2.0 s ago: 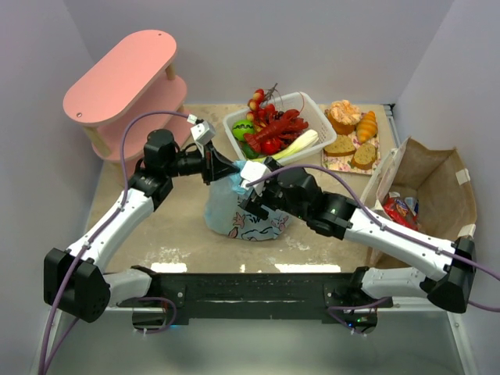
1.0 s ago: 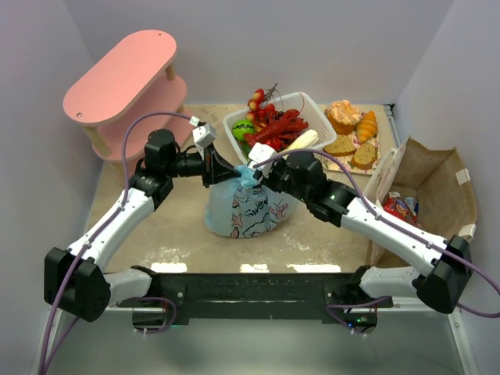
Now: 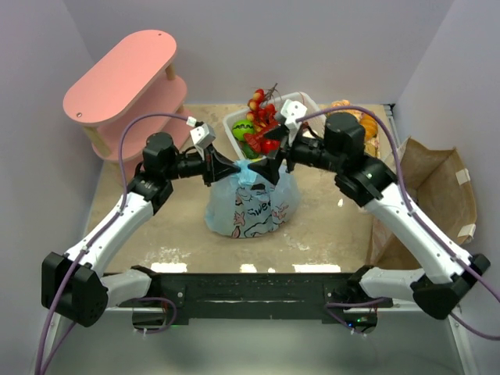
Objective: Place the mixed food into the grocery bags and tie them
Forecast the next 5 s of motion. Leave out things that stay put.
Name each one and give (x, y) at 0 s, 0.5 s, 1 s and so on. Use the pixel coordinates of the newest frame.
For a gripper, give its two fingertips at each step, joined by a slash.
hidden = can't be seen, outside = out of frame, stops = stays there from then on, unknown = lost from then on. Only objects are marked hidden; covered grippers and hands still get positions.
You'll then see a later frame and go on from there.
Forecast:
light blue plastic bag: (252, 202) (252, 202) (252, 202) (252, 202) (251, 203) (251, 204) (250, 207) (250, 205) (251, 203) (254, 202) (260, 209)
robot's left gripper: (240, 168)/(240, 168) (239, 168)/(239, 168) (240, 170)/(240, 170) (238, 168)/(238, 168) (239, 170)/(239, 170) (243, 171)/(243, 171) (253, 179)/(253, 179) (257, 183)/(257, 183) (240, 171)/(256, 189) (245, 183)/(259, 199) (280, 211)/(280, 211)
robot's right gripper: (249, 165)/(263, 136) (239, 183)/(247, 161) (239, 190)/(250, 169) (249, 180)/(254, 171) (258, 173)/(261, 169) (261, 171)/(262, 171) (262, 164)/(263, 164) (260, 164)/(261, 164) (270, 162)/(271, 161) (269, 164)/(269, 163) (268, 166)/(269, 165)

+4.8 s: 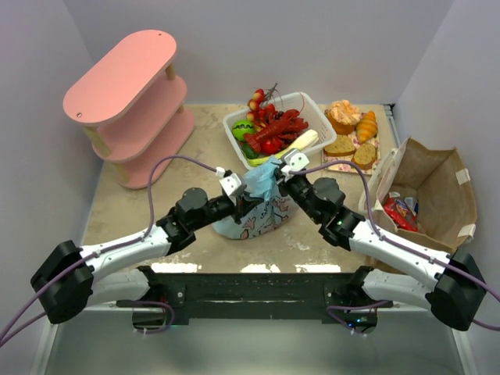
light blue plastic bag: (255, 203) (267, 216) (264, 217) (264, 219) (267, 221) stops
robot's left gripper: (263, 199)/(263, 199) (283, 209)/(289, 219) (247, 194)/(261, 214) (243, 183)/(254, 197) (272, 206)/(272, 206) (267, 204)/(273, 215) (245, 188)/(252, 198) (246, 182)/(252, 188) (252, 187)/(257, 192) (260, 188)/(262, 191) (260, 189)/(260, 189)
robot's right gripper: (270, 164)/(270, 163) (269, 168)/(270, 168) (262, 173)/(263, 173) (258, 180)/(259, 180) (260, 179)/(260, 178) (260, 176)/(261, 175) (257, 180)/(258, 180) stops

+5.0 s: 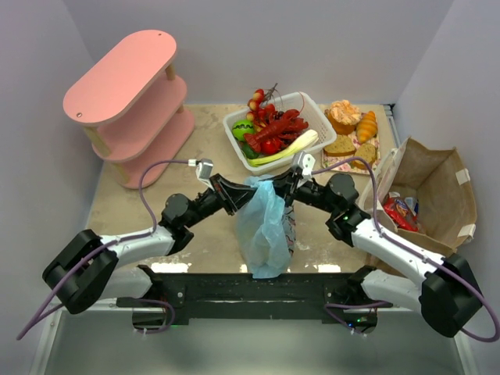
robot's right gripper: (258, 183)/(258, 181) (271, 177)/(286, 163) (299, 166)/(320, 157) (299, 193)/(310, 185) (294, 203)/(306, 193) (292, 212)/(303, 202) (291, 214)/(300, 206) (292, 216)/(299, 209) (288, 214)/(296, 207) (284, 208)/(291, 202) (286, 202)/(286, 202)

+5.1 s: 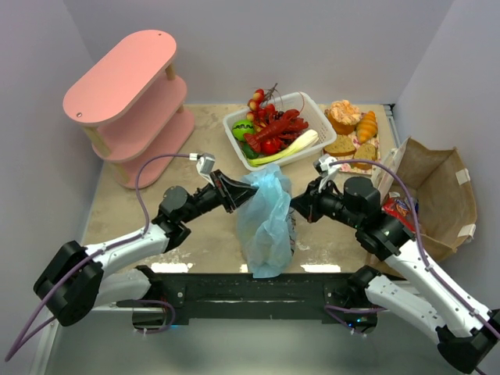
light blue plastic bag: (266, 220) (264, 220) (264, 221) (264, 221) (264, 221) (265, 222) (266, 219) (268, 210) (269, 197) (276, 192) (299, 196)
robot's left gripper: (259, 188)/(259, 188) (250, 188)/(250, 188) (249, 191)/(249, 191) (250, 191)/(250, 191) (251, 192)/(251, 192) (251, 194)/(251, 194) (239, 192)/(239, 192) (233, 181)/(233, 181) (221, 193)/(221, 193) (220, 192)/(220, 192) (209, 197)/(209, 197)
robot's right gripper: (289, 201)/(289, 201) (305, 186)/(305, 186) (284, 200)/(293, 191) (281, 214)/(292, 201) (274, 208)/(284, 195) (276, 200)/(276, 200) (297, 180)/(297, 180) (297, 156)/(298, 156) (308, 160)/(308, 159) (316, 153)/(317, 153) (352, 163)/(352, 163)

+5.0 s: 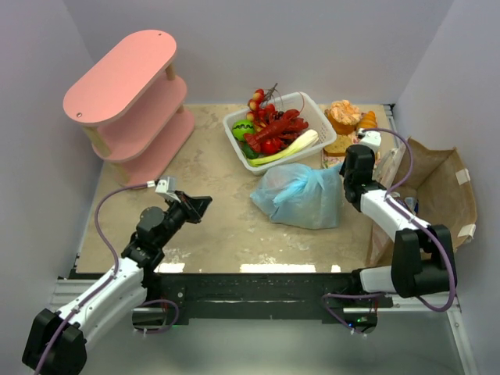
light blue plastic bag: (299, 196) (302, 199) (302, 199) (302, 199) (309, 182) (319, 155) (399, 106) (442, 155) (434, 184) (395, 186) (401, 185)
brown paper bag: (420, 205) (420, 205) (420, 205) (420, 205) (420, 205) (420, 205) (420, 205) (420, 205) (416, 210) (398, 208) (405, 209)
robot's left gripper: (210, 197)/(210, 197) (205, 171)/(227, 177) (212, 133)/(236, 144) (204, 143)/(230, 152) (204, 145)/(230, 153) (203, 146)/(229, 155) (207, 147)/(232, 157) (210, 146)/(234, 158) (215, 146)/(238, 160) (216, 147)/(239, 161) (228, 153)/(248, 171)
robot's right gripper: (351, 163)/(351, 163) (321, 145)/(348, 145) (312, 143)/(335, 152) (305, 158)/(326, 177) (302, 182)/(319, 197) (311, 168)/(312, 168) (399, 90)/(400, 90) (446, 139)/(448, 140) (435, 174)/(436, 174) (403, 194)/(408, 194) (407, 192)/(437, 194)

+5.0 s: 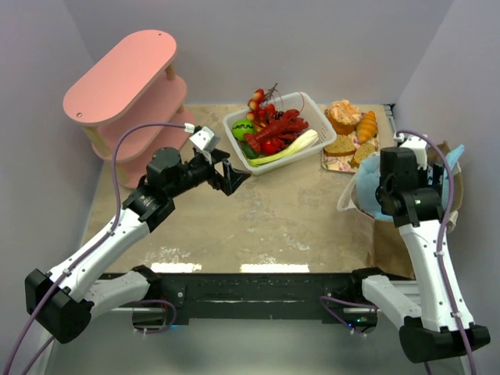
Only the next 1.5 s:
light blue plastic bag: (402, 185) (404, 186) (425, 190) (420, 189)
robot's left gripper: (229, 155)/(249, 172) (237, 160)/(255, 179) (239, 161)/(257, 181) (235, 160)/(255, 179)
robot's right gripper: (408, 189)/(440, 192) (377, 169)/(394, 169) (404, 188)/(411, 189) (388, 173)/(424, 179)

